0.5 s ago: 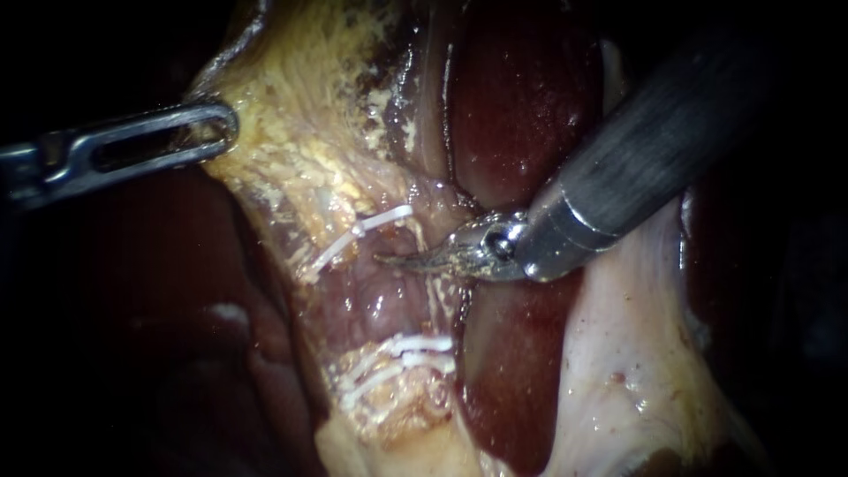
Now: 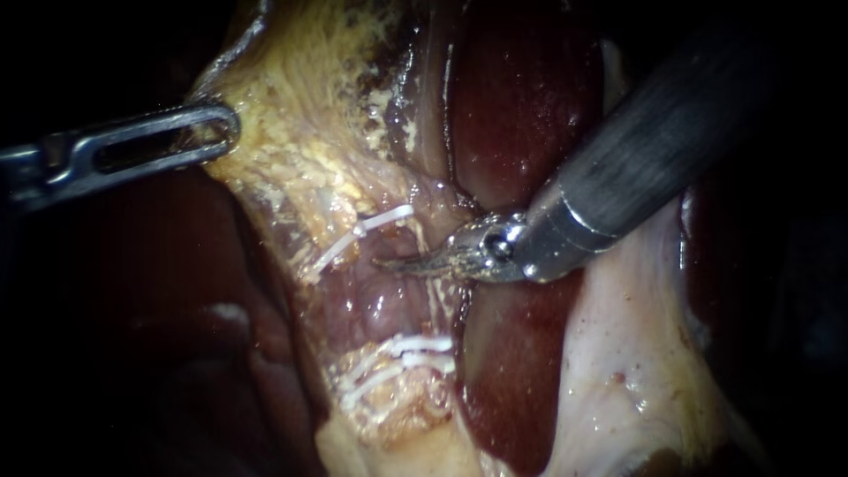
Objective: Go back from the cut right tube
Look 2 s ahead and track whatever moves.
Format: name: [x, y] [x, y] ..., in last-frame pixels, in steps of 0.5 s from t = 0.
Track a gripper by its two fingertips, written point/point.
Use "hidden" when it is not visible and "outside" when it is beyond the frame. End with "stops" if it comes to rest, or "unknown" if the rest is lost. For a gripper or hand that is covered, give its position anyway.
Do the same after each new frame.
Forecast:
yellowish gallbladder tissue: [331, 130] [331, 130] [331, 130] [339, 133] [359, 133]
left gripper: [240, 123]/[235, 134] [241, 126]/[236, 136] [240, 127]/[235, 138] [251, 134]/[246, 145] [286, 140]/[281, 152]
right gripper: [378, 260]/[374, 262] [387, 252]/[367, 284] [396, 266]/[401, 321] [461, 244]/[471, 312] [490, 228]/[502, 301]

